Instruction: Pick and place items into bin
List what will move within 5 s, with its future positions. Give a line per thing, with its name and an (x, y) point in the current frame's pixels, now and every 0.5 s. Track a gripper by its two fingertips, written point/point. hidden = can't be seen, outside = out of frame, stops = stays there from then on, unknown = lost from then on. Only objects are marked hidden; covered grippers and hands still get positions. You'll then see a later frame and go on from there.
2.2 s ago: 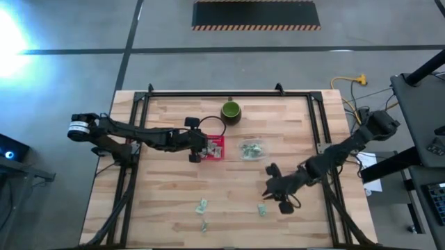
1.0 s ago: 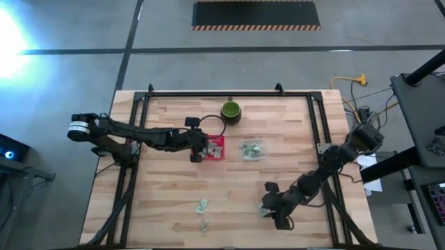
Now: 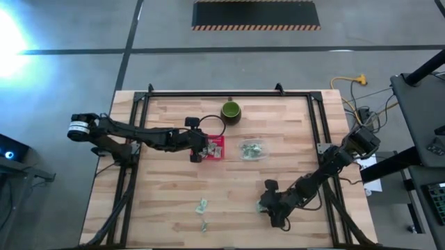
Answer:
small metal bracket: (260, 206) (259, 199) (258, 195) (256, 192) (255, 180) (251, 156) (248, 147) stops
robot's left gripper: (207, 134)/(207, 140) (207, 134)/(207, 140) (207, 134)/(207, 140) (207, 134)/(207, 140) (207, 135)/(207, 140) (207, 135)/(207, 140) (207, 135)/(207, 140) (207, 135)/(207, 140) (206, 146)/(206, 151) (202, 186)/(199, 191) (203, 203)/(200, 208)
robot's right gripper: (261, 211)/(260, 203) (260, 202)/(259, 197) (259, 198)/(259, 195) (256, 198)/(256, 198) (253, 181)/(253, 181) (253, 150)/(253, 150) (253, 143)/(253, 143) (252, 144)/(254, 141) (254, 147)/(255, 142) (256, 150)/(256, 146) (256, 151)/(256, 148)

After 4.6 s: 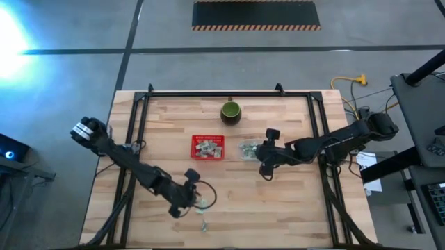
robot's left gripper: (201, 195)/(198, 200) (204, 205)/(201, 210) (201, 209)/(198, 214) (202, 206)/(199, 211) (201, 207)/(201, 207) (201, 205)/(201, 206) (206, 198)/(203, 205) (209, 191)/(204, 205) (209, 193)/(204, 206) (207, 196)/(205, 203) (205, 196)/(204, 199)

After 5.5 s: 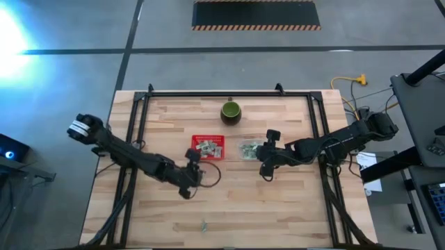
robot's left gripper: (205, 173)/(204, 176) (206, 141)/(206, 144) (206, 137)/(206, 141) (208, 147)/(207, 152) (206, 178)/(203, 183) (206, 210)/(202, 215) (207, 220)/(203, 225) (207, 221)/(203, 225) (206, 222)/(205, 223) (209, 215)/(209, 216) (209, 160)/(209, 160)

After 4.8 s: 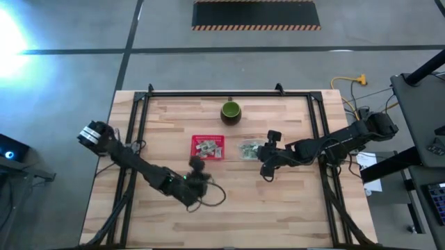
robot's left gripper: (211, 179)/(211, 179) (208, 141)/(208, 141) (209, 144)/(209, 144) (208, 142)/(208, 143) (211, 137)/(211, 142) (212, 128)/(213, 133) (187, 115)/(188, 122) (179, 126)/(180, 132) (175, 129)/(176, 135) (173, 131)/(174, 137) (175, 134)/(176, 140)
robot's right gripper: (257, 152)/(258, 149) (257, 152)/(258, 149) (257, 152)/(258, 149) (258, 152)/(258, 149) (254, 151)/(255, 149) (259, 130)/(260, 127) (266, 134)/(267, 131) (280, 142)/(280, 139) stops

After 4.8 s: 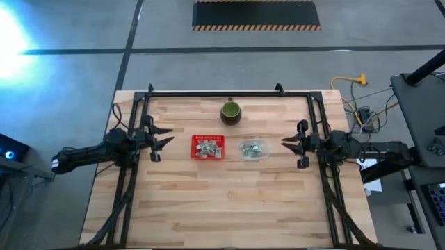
robot's left gripper: (174, 131)/(175, 137) (176, 140)/(177, 145) stops

